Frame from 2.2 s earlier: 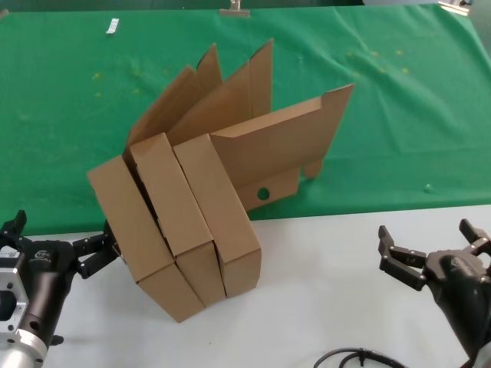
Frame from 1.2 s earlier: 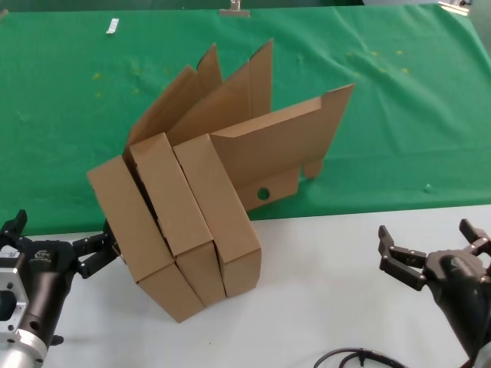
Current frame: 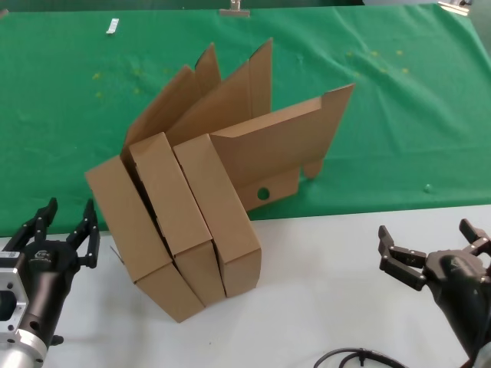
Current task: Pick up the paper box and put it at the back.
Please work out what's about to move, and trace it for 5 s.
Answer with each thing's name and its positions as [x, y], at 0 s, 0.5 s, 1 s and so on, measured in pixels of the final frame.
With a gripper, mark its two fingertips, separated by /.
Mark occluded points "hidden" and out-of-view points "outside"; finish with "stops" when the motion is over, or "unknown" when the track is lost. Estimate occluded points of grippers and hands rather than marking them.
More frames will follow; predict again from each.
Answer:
brown cardboard box with open lid: [250, 179] [250, 179] [250, 179] [250, 179] [250, 179] [250, 179] [250, 179] [250, 179] [254, 178] [271, 174] [288, 169]
left gripper: [54, 199]/[91, 201] [66, 199]/[79, 199] [70, 199]/[74, 199] [68, 199]/[74, 199] [59, 200]/[81, 200] [44, 201]/[97, 202] [36, 205]/[102, 207] [28, 209]/[107, 212] [21, 212]/[111, 215] stops
right gripper: [382, 228]/[463, 222] [382, 228]/[463, 222] [378, 223]/[458, 213] [366, 196]/[438, 169] [349, 193]/[397, 141] [326, 262]/[341, 192] [292, 274]/[306, 217] [259, 285]/[271, 241] [235, 291]/[245, 261] [252, 276]/[259, 259] [269, 261]/[273, 258]

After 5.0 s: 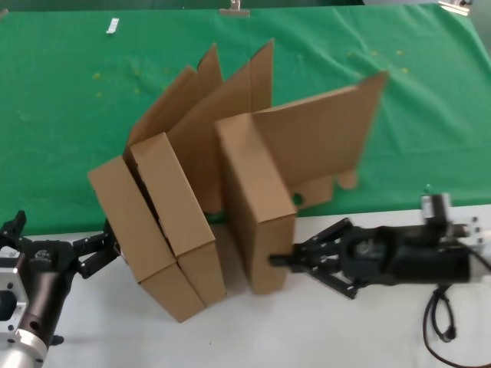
brown cardboard box with open lid: [288, 169] [326, 126] [365, 84] [399, 72] [432, 90] [411, 92] [368, 88] [347, 96] [343, 98] stops
right gripper: [269, 261]/[273, 258] [307, 219]/[311, 216] [344, 178]/[349, 175] [395, 155]/[399, 151] [441, 169]/[444, 165] [413, 176]/[417, 171] [365, 172]/[367, 159] [348, 174]/[348, 144] [355, 136]/[378, 113] [368, 87]/[421, 79] [384, 126]/[437, 133]

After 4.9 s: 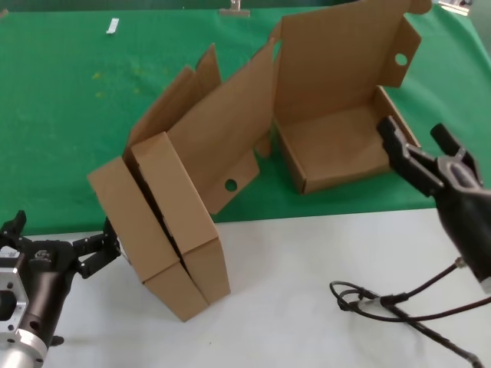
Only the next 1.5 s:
right gripper: [385, 121]/[437, 128] [380, 146]/[441, 151] [379, 170]/[447, 172] [379, 184]/[451, 184]

